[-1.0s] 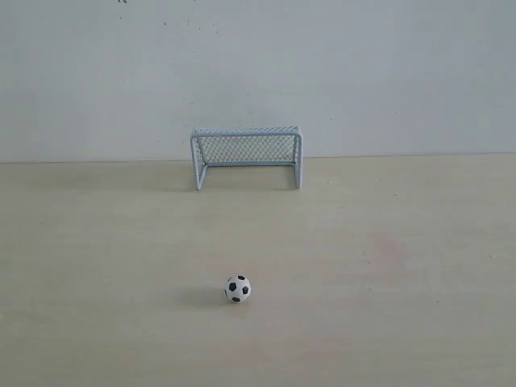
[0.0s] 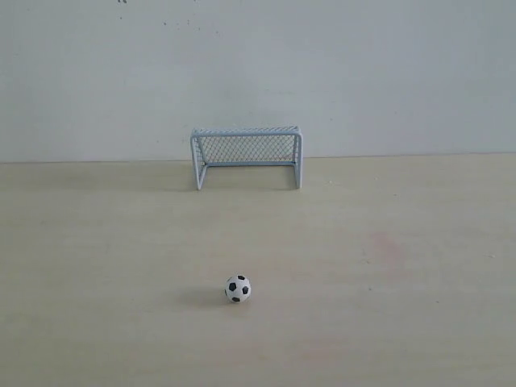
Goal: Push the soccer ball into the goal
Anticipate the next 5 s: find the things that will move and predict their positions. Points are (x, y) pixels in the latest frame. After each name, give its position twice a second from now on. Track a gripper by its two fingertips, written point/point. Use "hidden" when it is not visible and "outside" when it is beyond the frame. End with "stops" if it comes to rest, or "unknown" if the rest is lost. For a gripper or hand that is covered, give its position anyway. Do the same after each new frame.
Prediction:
black and white soccer ball: (238, 289) (238, 289) (238, 289) (238, 289) (238, 289) (238, 289) (238, 289) (238, 289) (238, 289) (238, 289) (242, 264)
robot's left gripper: outside outside outside outside (84, 147)/(85, 150) (159, 263)/(159, 266) (204, 290)/(204, 293) (223, 294)/(223, 298) (225, 292)/(225, 295) (232, 312)/(233, 315) (242, 309)/(242, 312)

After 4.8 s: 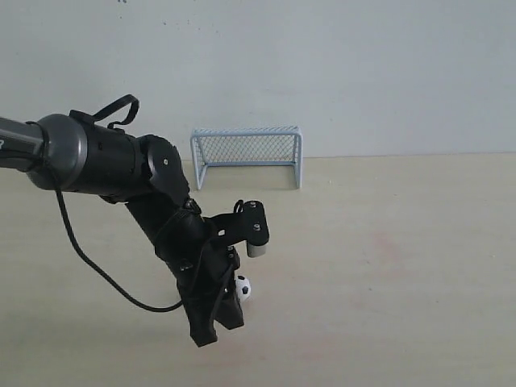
black and white soccer ball: (238, 289) (247, 227) (252, 194) (255, 177) (250, 191) (243, 207) (230, 228) (216, 249) (194, 287) (173, 325) (147, 367)
robot's left gripper: (237, 324)/(237, 327) (251, 208)/(252, 211) (199, 28)/(202, 31) outside/(3, 42) outside outside outside outside outside outside outside

